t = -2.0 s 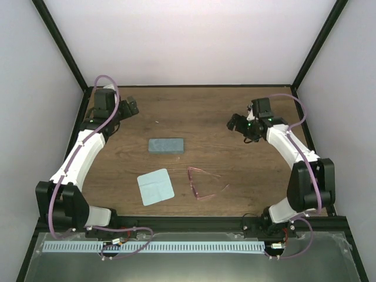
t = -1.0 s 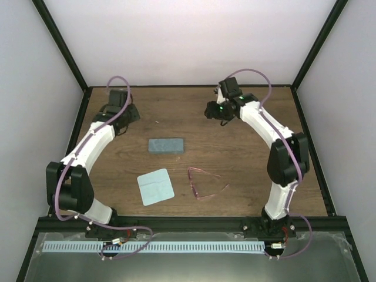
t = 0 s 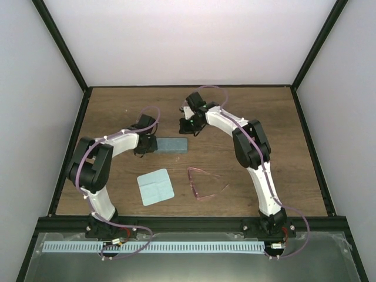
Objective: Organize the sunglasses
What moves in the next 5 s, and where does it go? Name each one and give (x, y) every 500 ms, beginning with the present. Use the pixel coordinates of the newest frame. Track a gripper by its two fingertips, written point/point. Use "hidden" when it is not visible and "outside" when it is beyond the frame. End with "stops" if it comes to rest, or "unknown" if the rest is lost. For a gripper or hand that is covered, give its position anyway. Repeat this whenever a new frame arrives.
blue-grey glasses case with green lining: (170, 145) (174, 148) (174, 149) (173, 150) (173, 150) (173, 150) (173, 150) (175, 149) (174, 145) (172, 141) (172, 134)
robot's left gripper: (148, 148)/(151, 148) (155, 133)/(158, 132) (133, 125)/(152, 119) (129, 140)/(147, 132) (131, 141)/(148, 132) (132, 142)/(150, 133) (134, 142)/(151, 134) (134, 142)/(152, 135) (135, 143)/(153, 136) (140, 139)/(156, 130) (145, 137)/(159, 127)
robot's right gripper: (180, 133)/(180, 133) (184, 145)/(184, 145) (178, 114)/(198, 114) (166, 144)/(183, 139) (168, 150)/(186, 144) (172, 149)/(181, 146) (166, 147)/(184, 140) (169, 154)/(182, 147) (168, 154)/(180, 148) (167, 143)/(178, 143) (165, 135)/(174, 136)

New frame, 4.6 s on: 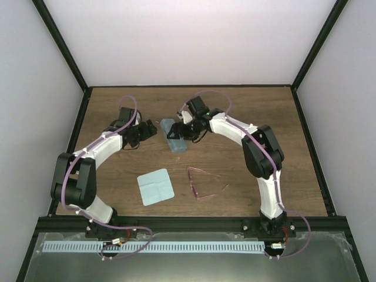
blue-grey glasses case with green lining: (173, 135) (172, 134) (170, 132) (169, 133) (169, 134) (170, 134) (171, 134) (172, 134) (176, 134) (185, 134) (192, 134)
robot's left gripper: (142, 138)/(157, 129) (145, 137)/(159, 127) (147, 137)/(160, 127) (146, 138)/(159, 127) (144, 136)/(159, 125) (145, 139)/(160, 128) (148, 140)/(162, 129) (151, 139)/(165, 128) (145, 137)/(160, 127) (146, 129)/(161, 120) (158, 127)/(173, 119)
robot's right gripper: (168, 138)/(179, 139) (165, 135)/(174, 136) (165, 134)/(174, 136) (164, 135)/(173, 137) (164, 135)/(173, 138) (164, 136)/(173, 138) (166, 136)/(175, 139) (168, 135)/(177, 139) (169, 133)/(178, 136) (182, 134)/(194, 136) (189, 135)/(205, 136)

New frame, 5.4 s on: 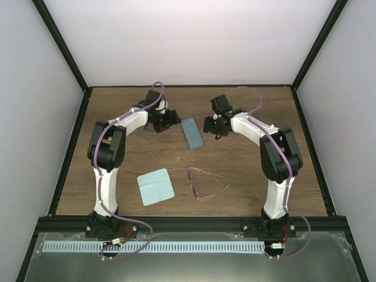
blue-grey glasses case with green lining: (192, 134) (192, 134) (193, 133) (190, 133) (189, 134) (187, 136) (185, 139) (184, 140) (182, 141) (179, 144) (178, 145)
robot's left gripper: (168, 128)/(180, 122) (171, 134)/(179, 130) (177, 126)/(190, 120) (180, 126)/(195, 120) (173, 125)/(191, 121) (174, 140)/(175, 140) (178, 146)/(183, 145) (168, 135)/(185, 132) (155, 142)/(171, 138) (146, 142)/(161, 136) (146, 144)/(162, 137)
robot's right gripper: (204, 129)/(215, 131) (207, 135)/(213, 136) (199, 143)/(205, 144) (192, 142)/(198, 143) (197, 108)/(205, 109) (195, 117)/(201, 119) (195, 134)/(202, 134) (184, 129)/(201, 126) (177, 137)/(192, 132) (173, 152)/(188, 143) (177, 152)/(190, 144)

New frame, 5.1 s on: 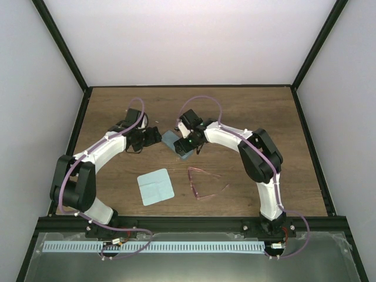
blue-grey glasses case with green lining: (177, 145) (177, 145) (177, 145) (173, 139) (175, 120) (171, 117) (169, 114) (171, 115) (172, 112) stops
robot's left gripper: (146, 144)/(162, 137) (146, 145)/(162, 139) (146, 146)/(162, 140) (148, 143)/(164, 137) (147, 124)/(159, 115) (153, 118)/(163, 108) (155, 121)/(164, 111) (156, 121)/(165, 112) (156, 126)/(165, 117) (154, 124)/(164, 115) (156, 117)/(164, 109)
robot's right gripper: (177, 151)/(190, 143) (172, 152)/(187, 142) (176, 153)/(188, 146) (170, 146)/(183, 141) (174, 122)/(185, 124) (171, 122)/(178, 126) (170, 119)/(177, 124) (171, 119)/(177, 124) (173, 116)/(179, 122) stops

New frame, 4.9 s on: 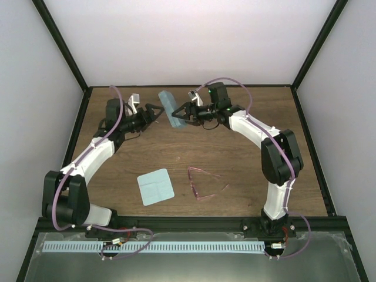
blue-grey glasses case with green lining: (172, 109) (173, 110) (173, 111) (172, 112) (175, 112) (177, 114) (179, 114) (179, 114) (176, 115) (173, 117) (169, 122)
robot's left gripper: (156, 118)/(164, 109) (158, 120)/(166, 112) (160, 120)/(168, 111) (161, 120)/(169, 111) (162, 120)/(170, 112) (163, 121)/(173, 114) (164, 120)/(174, 113) (162, 121)/(173, 114) (160, 125)/(172, 118) (159, 133)/(172, 126) (156, 133)/(171, 126)

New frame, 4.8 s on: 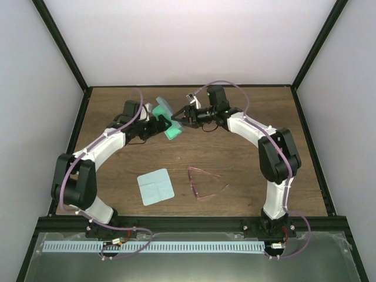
blue-grey glasses case with green lining: (169, 119) (170, 129) (175, 136) stops
robot's left gripper: (157, 131)/(171, 124) (154, 136)/(170, 129) (157, 141)/(173, 134) (159, 137)/(174, 131) (157, 132)/(173, 128) (156, 133)/(172, 130) (156, 132)/(173, 129) (156, 136)/(172, 133) (154, 137)/(169, 134) (153, 137)/(167, 135) (150, 140)/(165, 138)
robot's right gripper: (172, 119)/(178, 122) (172, 129)/(178, 133) (174, 137)/(184, 142) (178, 131)/(193, 135) (175, 134)/(187, 135) (176, 148)/(179, 148) (175, 150)/(178, 149) (178, 147)/(182, 147) (170, 143)/(176, 142) (165, 151)/(171, 149) (170, 158)/(175, 156)

